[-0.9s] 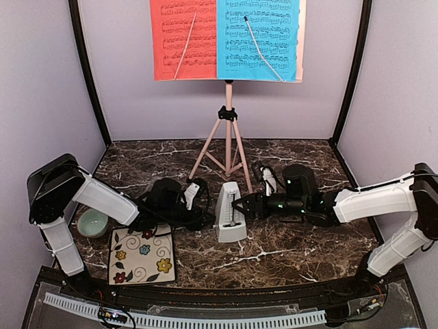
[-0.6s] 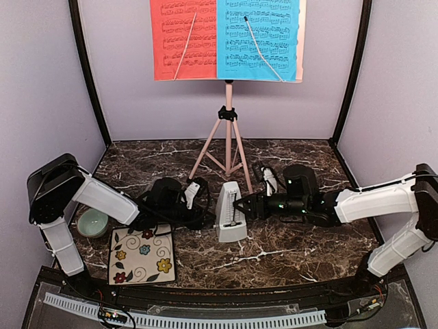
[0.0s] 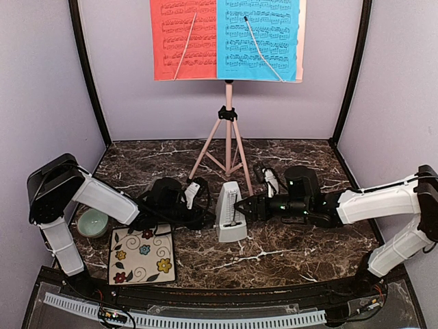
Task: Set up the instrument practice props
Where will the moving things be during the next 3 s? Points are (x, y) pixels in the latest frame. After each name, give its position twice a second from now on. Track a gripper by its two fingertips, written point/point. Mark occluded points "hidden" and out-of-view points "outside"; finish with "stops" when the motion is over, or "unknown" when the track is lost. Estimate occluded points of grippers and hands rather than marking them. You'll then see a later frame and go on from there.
metronome pendulum rod: (235, 208) (233, 208) (237, 210) (237, 211) (242, 217) stops
robot's left gripper: (207, 213)/(215, 218) (207, 212)/(215, 218) (205, 211)/(214, 217) (190, 200)/(200, 205) (157, 175)/(168, 177) (149, 161)/(165, 162) (134, 157)/(158, 158)
robot's right gripper: (235, 206)/(246, 201) (228, 210)/(246, 202) (234, 200)/(257, 193) (279, 189)/(302, 187) (295, 178)/(316, 179) (292, 166)/(310, 168) (295, 157)/(313, 160)

